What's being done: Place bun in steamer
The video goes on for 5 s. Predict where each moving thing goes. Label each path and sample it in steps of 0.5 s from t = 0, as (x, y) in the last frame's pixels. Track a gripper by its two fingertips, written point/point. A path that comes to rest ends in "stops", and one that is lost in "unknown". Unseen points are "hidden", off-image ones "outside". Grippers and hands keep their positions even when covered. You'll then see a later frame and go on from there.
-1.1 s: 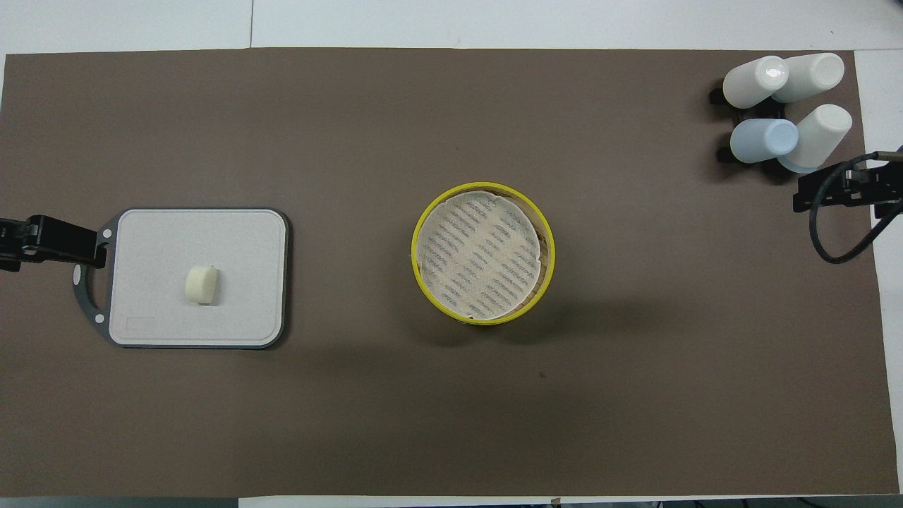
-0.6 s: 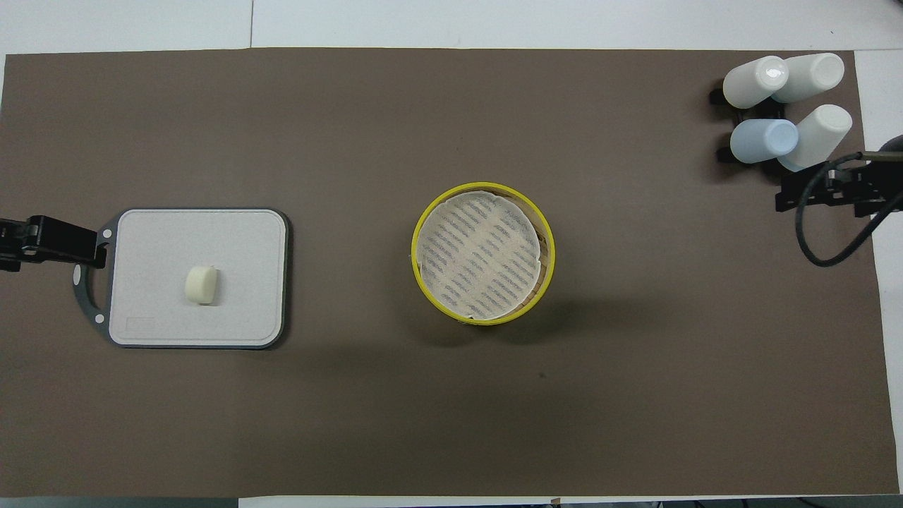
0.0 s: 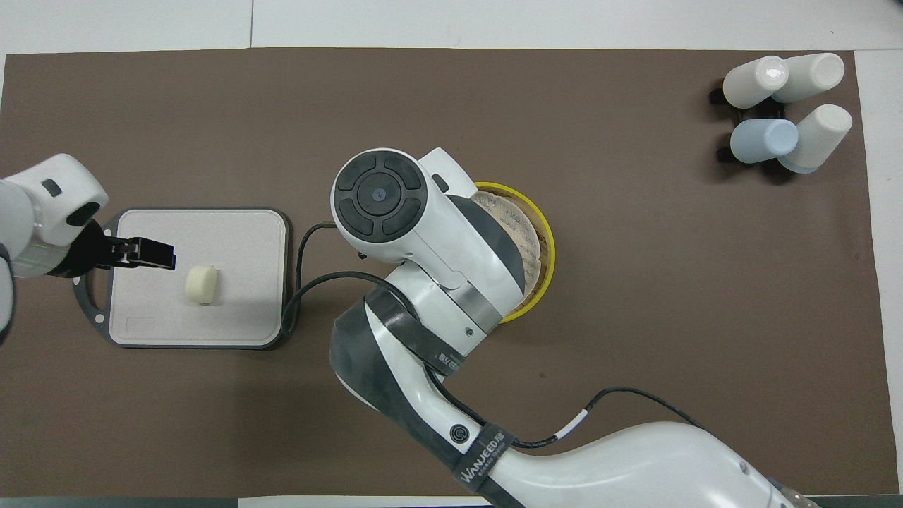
small white bun: (202, 285) (202, 285) (201, 285) (191, 250) (286, 210) hidden hidden hidden hidden hidden hidden
yellow-rimmed steamer lid: (483, 253) (483, 253) (485, 252) (633, 220) (766, 205) (794, 202) (790, 202) hidden (493, 249) (484, 252) (481, 253)
left gripper: (175, 250)/(175, 265) (216, 275)/(216, 291) (213, 279)/(213, 294) (200, 233)/(198, 257) (306, 187)/(300, 213) (465, 240)/(454, 264) (412, 226)/(406, 251) (227, 219)/(227, 243) (123, 238)/(123, 259) (114, 242)/(112, 262) (100, 237)/(99, 258)
right gripper: (405, 251)/(430, 246) (407, 256)/(431, 250) (417, 259)/(428, 256) (555, 224)/(566, 222) (681, 209)/(692, 206) (700, 205)/(711, 202) (613, 215)/(625, 212) (477, 239)/(488, 236) (423, 255)/(434, 252) (414, 260)/(428, 256) (411, 259)/(433, 253)

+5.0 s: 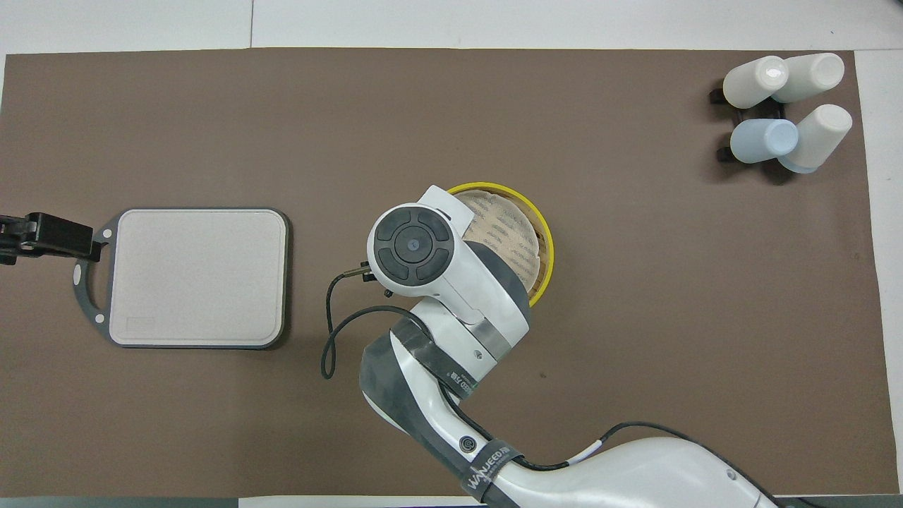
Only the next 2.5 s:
right gripper: (408, 262)/(430, 257) (484, 238)/(501, 226) (643, 247)/(647, 230) (755, 238)/(757, 218) (742, 223)/(742, 203) (745, 222)/(745, 202)

